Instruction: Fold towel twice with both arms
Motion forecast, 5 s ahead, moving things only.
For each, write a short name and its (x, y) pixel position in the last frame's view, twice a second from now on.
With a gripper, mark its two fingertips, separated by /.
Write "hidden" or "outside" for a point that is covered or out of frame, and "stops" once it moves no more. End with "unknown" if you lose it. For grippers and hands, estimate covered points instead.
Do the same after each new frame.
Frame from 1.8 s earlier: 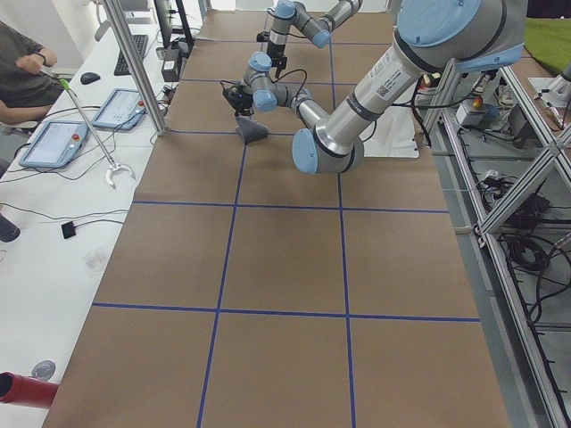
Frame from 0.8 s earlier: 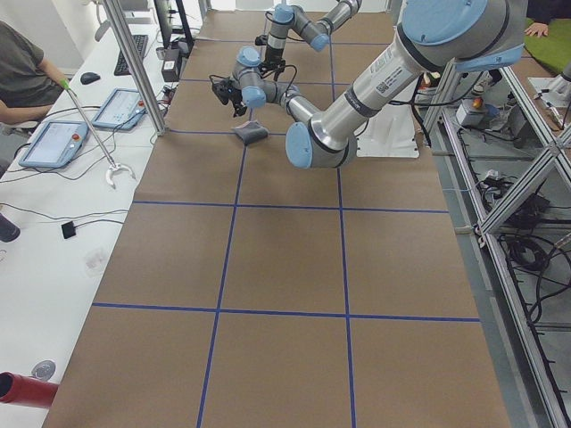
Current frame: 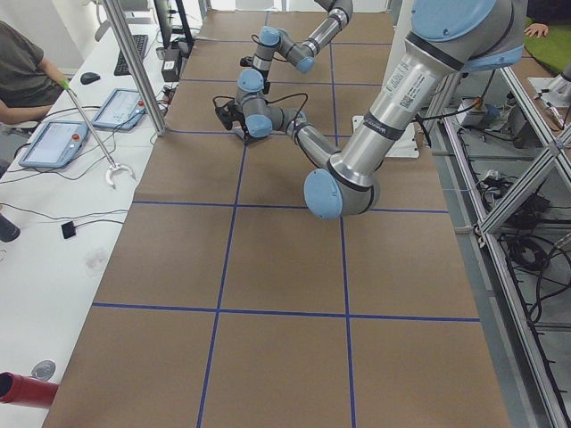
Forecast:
robot's right gripper: (243, 104)/(258, 103) (240, 115)/(252, 113) (241, 120)/(251, 118) (241, 121)/(250, 120) (242, 123)/(249, 122) (243, 124)/(248, 123) (245, 123)/(245, 122) (245, 121)/(245, 121) (248, 118)/(248, 118) stops

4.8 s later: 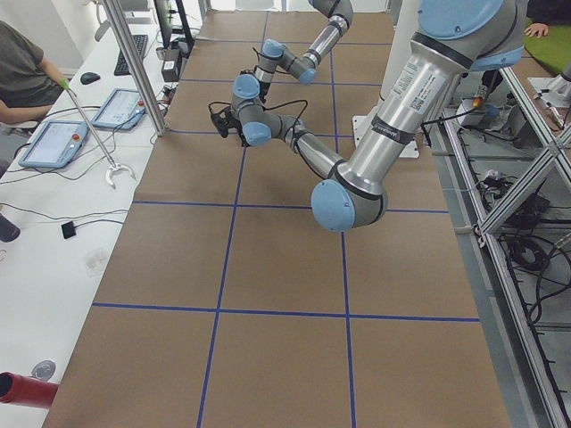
robot's left gripper: (243, 145)/(231, 127) (242, 138)/(231, 121) (236, 124)/(235, 122) (242, 127)/(242, 127) (243, 131)/(243, 131) (245, 135)/(245, 135) (247, 139)/(247, 139) (246, 139)/(246, 139) (240, 128)/(240, 128) (238, 125)/(238, 125) (238, 124)/(238, 124)

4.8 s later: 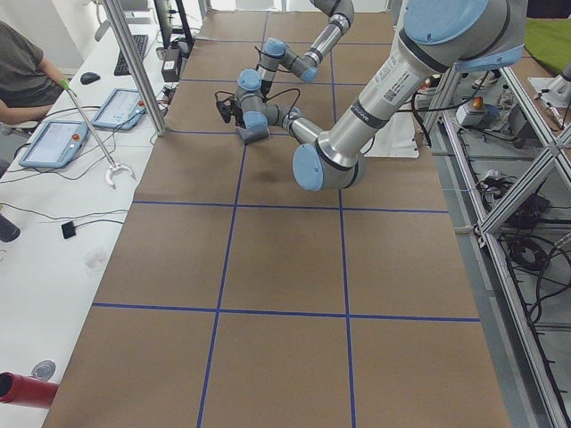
robot's left gripper: (238, 125)/(238, 125) (238, 124)/(238, 124) (235, 122)/(235, 122) (226, 117)/(226, 115) stops
robot's right gripper: (251, 117)/(251, 117) (249, 116)/(255, 115) (250, 116)/(263, 114) (251, 117)/(264, 117) (252, 120)/(263, 121) stops

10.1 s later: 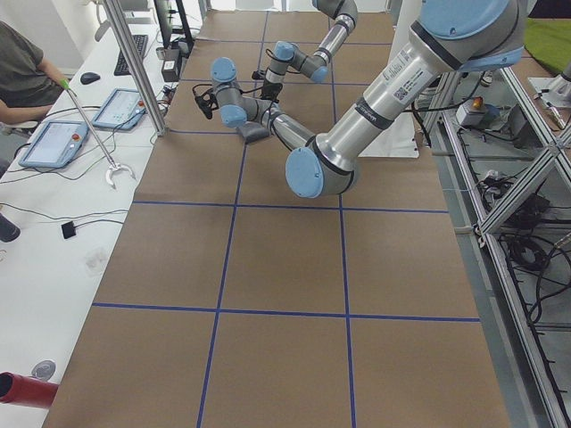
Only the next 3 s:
robot's left gripper: (228, 120)/(223, 113) (228, 120)/(223, 113) (225, 120)/(220, 113) (223, 150)/(214, 129) (223, 228)/(227, 204) (221, 291)/(233, 264) (230, 289)/(239, 261)
robot's right gripper: (258, 119)/(262, 118) (257, 119)/(265, 119) (251, 113)/(260, 112) (250, 86)/(261, 84) (256, 50)/(262, 46) (266, 23)/(267, 16) (270, 15)/(270, 6)

